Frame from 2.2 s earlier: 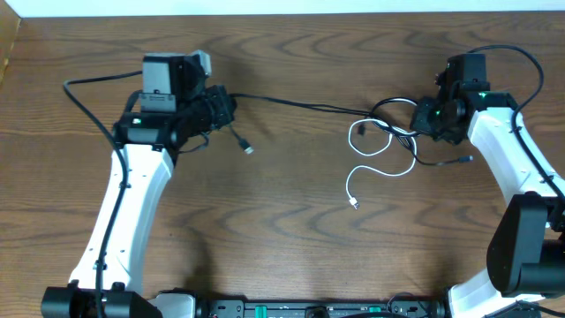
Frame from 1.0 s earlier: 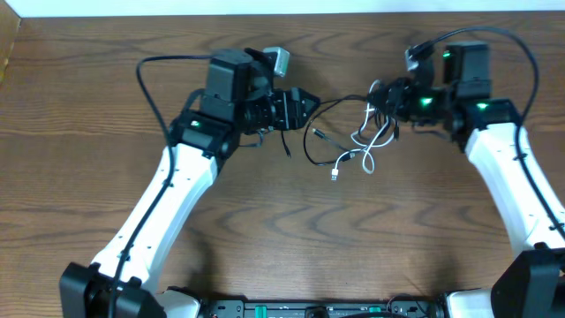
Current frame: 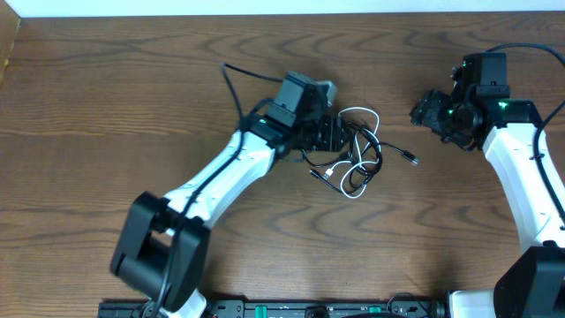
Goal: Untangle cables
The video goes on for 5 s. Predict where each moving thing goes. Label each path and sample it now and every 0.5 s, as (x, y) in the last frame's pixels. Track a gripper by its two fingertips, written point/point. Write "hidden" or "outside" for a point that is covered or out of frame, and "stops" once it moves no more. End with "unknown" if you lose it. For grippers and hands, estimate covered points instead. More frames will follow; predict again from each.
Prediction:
white cable: (358, 154) (355, 153) (353, 152) (341, 145) (329, 141) (338, 157) (346, 170) (346, 170) (346, 170) (346, 169) (337, 164)
long black cable: (353, 154) (348, 150) (343, 146) (328, 136) (317, 127) (337, 134) (354, 140) (358, 144) (361, 146) (360, 148) (350, 141)
coiled black cable: (357, 160) (350, 154) (344, 149) (333, 135) (328, 126) (343, 143) (355, 157) (355, 157) (356, 157) (356, 157) (344, 151)
robot's left gripper: (337, 134)/(356, 135) (352, 153)/(370, 156) (351, 159)/(352, 159) (350, 103)/(352, 103) (335, 88)/(336, 88) (306, 77)/(307, 77) (279, 77)/(280, 76) (346, 119)/(364, 123) (342, 130)/(362, 139) (352, 153)/(358, 156) (357, 119)/(359, 120)
robot's right gripper: (413, 111)/(439, 124) (412, 115)/(438, 127) (412, 119)/(438, 130) (376, 105)/(397, 108) (340, 98)/(355, 100) (350, 124)/(368, 132) (373, 129)/(391, 135) (419, 112)/(440, 124) (418, 117)/(439, 129) (417, 120)/(439, 131) (386, 115)/(405, 121)

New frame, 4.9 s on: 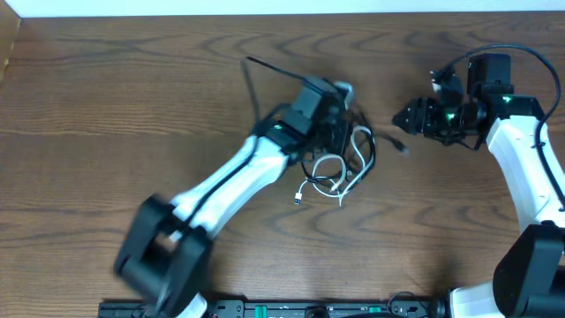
white cable: (337, 168) (337, 152) (330, 150) (327, 152) (326, 148) (327, 137) (326, 130) (308, 137) (317, 131) (326, 124) (329, 116)
long black cable: (351, 144) (344, 130) (337, 126) (332, 128) (328, 125) (324, 113) (324, 111) (299, 126) (303, 123) (306, 121) (305, 116)
coiled black cable: (344, 155) (345, 137) (339, 133) (334, 134) (331, 131) (325, 113) (324, 109) (306, 118) (312, 113) (318, 108) (317, 100)
robot's left gripper: (356, 132)/(357, 132) (349, 110)/(351, 111) (340, 105)/(341, 105) (339, 104)/(340, 104) (337, 102)/(339, 102) (301, 91)/(302, 91) (303, 91)/(304, 91) (307, 85)/(308, 85) (308, 69)/(308, 67) (307, 71)/(308, 70) (311, 73)/(311, 71)
robot's right gripper: (394, 119)/(414, 125) (373, 112)/(389, 115) (360, 108)/(372, 110) (332, 123)/(341, 126) (337, 117)/(337, 117) (365, 96)/(365, 96) (363, 97)/(363, 97) (348, 104)/(372, 106) (340, 111)/(361, 113) (339, 107)/(355, 110) (388, 111)/(395, 113)

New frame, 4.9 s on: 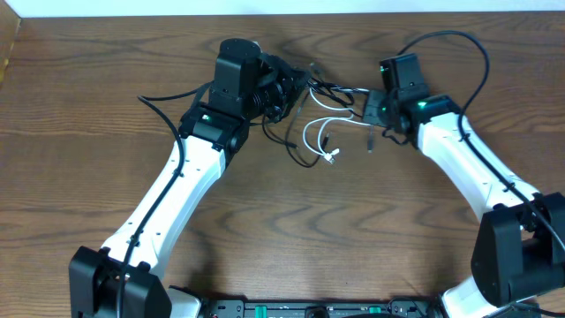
white cable: (334, 119) (309, 105) (323, 119) (332, 138) (333, 141) (355, 147) (357, 146) (337, 148) (333, 148) (349, 153) (365, 159)
long black cable: (309, 119) (287, 101) (319, 108) (333, 129) (334, 134) (362, 142) (364, 147) (346, 155) (344, 156) (369, 142) (395, 128)
coiled black cable: (322, 103) (297, 87) (322, 100) (330, 122) (330, 126) (353, 134) (350, 133) (330, 138) (330, 140) (349, 148) (367, 155)
robot's left gripper: (313, 74)/(313, 73) (286, 59)/(286, 57) (316, 83)/(317, 83) (328, 105)/(329, 105) (328, 105)/(329, 105) (324, 97)/(325, 98) (310, 101)/(312, 101) (298, 107)/(320, 108) (298, 119)/(316, 121) (306, 115)/(315, 116) (308, 115)/(329, 118)
robot's right gripper: (375, 108)/(382, 110) (434, 121)/(436, 122) (380, 100)/(401, 97) (342, 110)/(358, 102) (345, 113)/(352, 110) (391, 126)/(391, 126) (371, 119)/(371, 119) (345, 127)/(345, 127) (342, 129)/(342, 129) (340, 135)/(340, 135) (372, 101)/(372, 101)

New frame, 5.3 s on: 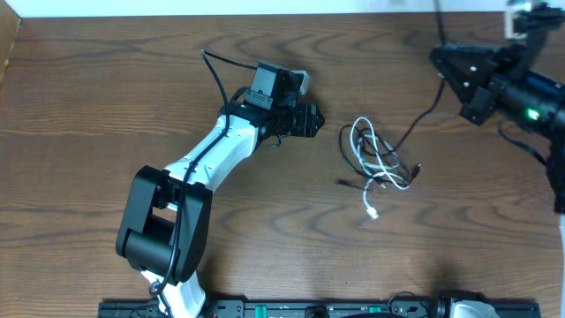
white cable: (375, 163) (384, 178) (385, 180) (388, 182) (392, 179) (393, 174) (354, 151) (320, 157) (314, 166) (313, 170) (311, 171)
long black cable: (410, 119) (415, 124) (416, 128) (416, 130) (418, 129) (415, 126) (390, 118) (320, 106) (286, 115) (274, 102) (246, 97)
coiled black cable: (378, 159) (381, 181) (385, 184) (389, 187) (395, 185) (395, 179) (352, 153) (327, 155) (325, 168) (322, 172) (321, 177)
robot's left gripper: (307, 118)/(328, 121) (332, 129)/(352, 134) (360, 141)/(371, 151) (374, 174)/(381, 184) (379, 173)/(387, 188) (373, 179)/(374, 179) (322, 92)/(323, 92) (300, 41)/(302, 42) outside outside outside
robot's right gripper: (434, 54)/(434, 54) (431, 62)/(431, 62) (430, 67)/(430, 67) (430, 71)/(430, 71) (431, 71)/(431, 71) (438, 76)/(438, 76) (454, 94)/(454, 94) (417, 100)/(447, 110) (390, 92)/(409, 90) (330, 116)/(344, 96) (291, 149)/(300, 125)

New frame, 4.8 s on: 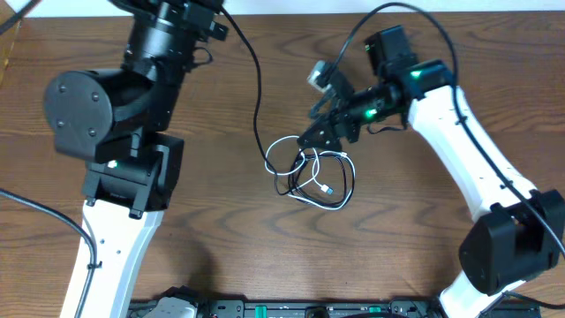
long black cable: (258, 102) (222, 88) (203, 78) (218, 92) (233, 100) (259, 107) (343, 64) (478, 67) (537, 79) (535, 89) (523, 97)
robot's left gripper: outside outside outside outside outside outside (213, 58)/(238, 36) (224, 77)/(254, 60) (274, 88)/(307, 83) (281, 90)/(314, 86) (281, 90)/(314, 86)
robot's right gripper: (298, 142)/(307, 119) (272, 161)/(276, 137) (248, 168)/(248, 148) (244, 117)/(244, 85) (224, 98)/(223, 83) (251, 89)/(251, 89) outside (563, 17)/(563, 17) outside outside (542, 29)/outside

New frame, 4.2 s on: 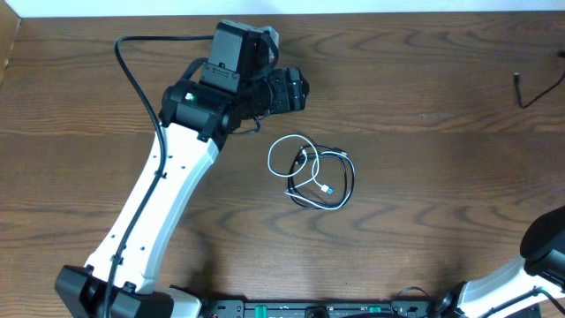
white cable: (312, 171) (312, 171) (312, 171) (312, 171) (312, 171) (315, 172) (318, 172) (326, 171) (339, 170) (320, 131) (290, 110)
long black cable: (543, 84) (531, 92) (520, 100) (510, 106) stops
coiled black cable: (321, 177) (321, 177) (321, 177) (321, 177) (321, 177) (323, 177) (325, 177) (335, 175) (350, 172) (350, 159) (337, 155)
robot's left gripper: (280, 90)/(313, 86) (281, 90)/(314, 86) (281, 89)/(314, 87) (278, 105)/(311, 106) (268, 160)/(297, 160) (281, 190)/(311, 189) (302, 195)/(321, 195) (310, 196)/(330, 196) (316, 180)/(318, 180) (332, 75)/(334, 75) (317, 6)/(319, 6)
robot's right gripper: outside outside (534, 26)/outside (492, 18)/(523, 38) (438, 46)/(473, 58) (438, 62)/(474, 72) (438, 66)/(475, 75) (436, 72)/(473, 81) (433, 74)/(469, 83) (414, 73)/(453, 79) (406, 73)/(444, 78)

